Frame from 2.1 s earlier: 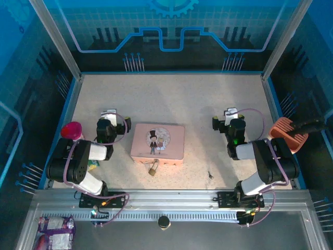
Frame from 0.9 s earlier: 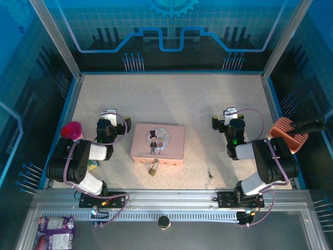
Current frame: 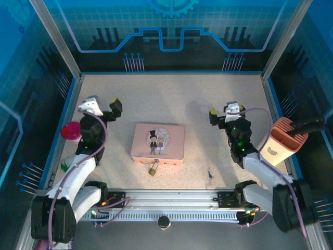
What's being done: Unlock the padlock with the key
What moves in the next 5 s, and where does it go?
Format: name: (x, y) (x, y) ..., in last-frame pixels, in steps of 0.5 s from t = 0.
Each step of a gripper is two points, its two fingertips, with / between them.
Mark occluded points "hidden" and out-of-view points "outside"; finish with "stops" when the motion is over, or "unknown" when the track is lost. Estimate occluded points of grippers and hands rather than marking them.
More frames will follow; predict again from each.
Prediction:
small silver key: (211, 176) (211, 176) (211, 176) (211, 176) hidden hidden hidden hidden (198, 159) (186, 152) (178, 146)
robot's left gripper: (97, 102)/(115, 98) (99, 114)/(112, 104) (131, 137)/(151, 136) (141, 147)/(160, 148) (140, 144)/(158, 144) (140, 143)/(159, 143) (141, 144)/(160, 144) (141, 143)/(160, 143) (154, 141)/(170, 140) (170, 139)/(179, 138) (173, 139)/(178, 139)
robot's right gripper: (214, 109)/(234, 106) (219, 114)/(237, 113) (199, 143)/(218, 141) (206, 165)/(219, 166) (211, 174)/(217, 175) (210, 176)/(215, 177) (212, 176)/(213, 176) (209, 172)/(209, 172) (198, 154)/(198, 154) (182, 145)/(182, 145) (180, 144)/(180, 144)

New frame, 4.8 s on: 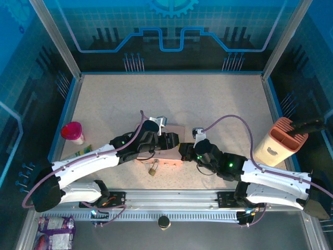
small silver key: (178, 147) (176, 144) (176, 140) (176, 130) (177, 129) (178, 129) (177, 129) (179, 129) (185, 135) (191, 143) (188, 144)
robot's left gripper: (172, 140)/(179, 139) (176, 138)/(176, 138) (175, 135)/(175, 135) (175, 122)/(175, 122) (176, 122)/(176, 122) (176, 123)/(176, 123) (176, 122)/(176, 122) (176, 122)/(176, 122) (152, 127)/(163, 127) (140, 170)/(152, 173) (147, 165)/(160, 167)
robot's right gripper: (180, 144)/(180, 144) (179, 144)/(179, 144) (179, 139)/(183, 140) (178, 133)/(181, 134) (178, 130)/(180, 130) (179, 130)/(180, 130) (179, 130)/(179, 130) (179, 130)/(179, 130) (190, 136)/(190, 136) (192, 144)/(192, 144) (189, 148)/(189, 148)

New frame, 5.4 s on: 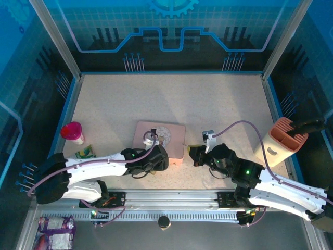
pink tin box: (159, 143) (164, 133) (170, 123) stops
brass padlock: (155, 167) (164, 158) (171, 147) (171, 146) (171, 146) (171, 146) (170, 146) (169, 144) (170, 143) stops
small silver key: (186, 146) (190, 145) (194, 145) (189, 147) (188, 146) (188, 148) (188, 151) (185, 157) (181, 154) (177, 152) (178, 151)
robot's left gripper: (152, 160)/(164, 161) (163, 151)/(173, 150) (167, 142)/(179, 142) (165, 148)/(175, 150) (169, 146)/(178, 148) (172, 146)/(176, 146) (172, 146)/(174, 146) (173, 146)/(174, 145) (173, 142)/(173, 142) stops
robot's right gripper: (189, 147)/(189, 147) (194, 146)/(194, 145) (197, 147)/(197, 147) (192, 149)/(192, 149) (191, 148)/(191, 148) (191, 148)/(191, 148) (191, 152)/(191, 152) (186, 157)/(186, 158) (181, 156)/(181, 156) (179, 153)/(179, 153) (179, 153)/(179, 153)

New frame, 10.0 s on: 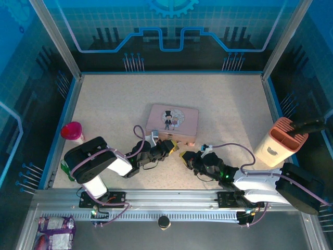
brass padlock: (174, 144) (174, 144) (174, 146) (175, 146) (173, 148) (170, 149) (169, 149) stops
small silver key: (180, 153) (180, 153) (180, 153) (180, 153) (178, 155) (174, 156) (173, 156) (173, 157) (173, 157) (173, 157) (174, 160)
robot's left gripper: (176, 145)/(176, 144) (176, 145)/(177, 144) (177, 146)/(177, 145) (178, 147)/(178, 146) (175, 150)/(176, 149) (172, 150)/(173, 149) (171, 151)/(172, 150) (171, 151)/(172, 150) (171, 151)/(172, 150) (171, 151)/(171, 150) (168, 153)/(172, 150)
robot's right gripper: (181, 155)/(181, 155) (181, 154)/(181, 155) (181, 154)/(181, 154) (181, 154)/(181, 154) (188, 149)/(191, 154) (181, 159)/(188, 155) (175, 161)/(180, 155) (173, 161)/(177, 156) (172, 158)/(174, 156) (174, 156)/(174, 156) (175, 159)/(175, 159)

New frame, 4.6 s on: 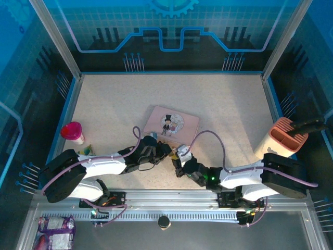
pink tin box: (171, 129) (171, 130) (171, 130) (171, 130) (171, 129) (175, 127) (175, 127) (175, 127) (175, 127) (176, 125) (177, 124)
brass padlock: (169, 150) (169, 152) (169, 153) (170, 152) (171, 152) (174, 151) (174, 151) (174, 151) (174, 150) (175, 149) (175, 147)
robot's left gripper: (171, 151)/(172, 150) (167, 153)/(172, 148) (150, 142)/(161, 135) (142, 123)/(157, 119) (144, 128)/(158, 125) (150, 135)/(164, 133) (150, 136)/(164, 133) (150, 136)/(163, 133) (148, 138)/(162, 133) (150, 139)/(163, 134) (153, 140)/(166, 135)
robot's right gripper: (174, 156)/(174, 156) (175, 160)/(175, 160) (176, 161)/(176, 161) (183, 157)/(183, 157) (179, 155)/(185, 154) (182, 148)/(187, 147) (174, 150)/(177, 150) (173, 149)/(174, 149) (175, 149)/(176, 149) (175, 148)/(175, 148) (178, 146)/(178, 146)

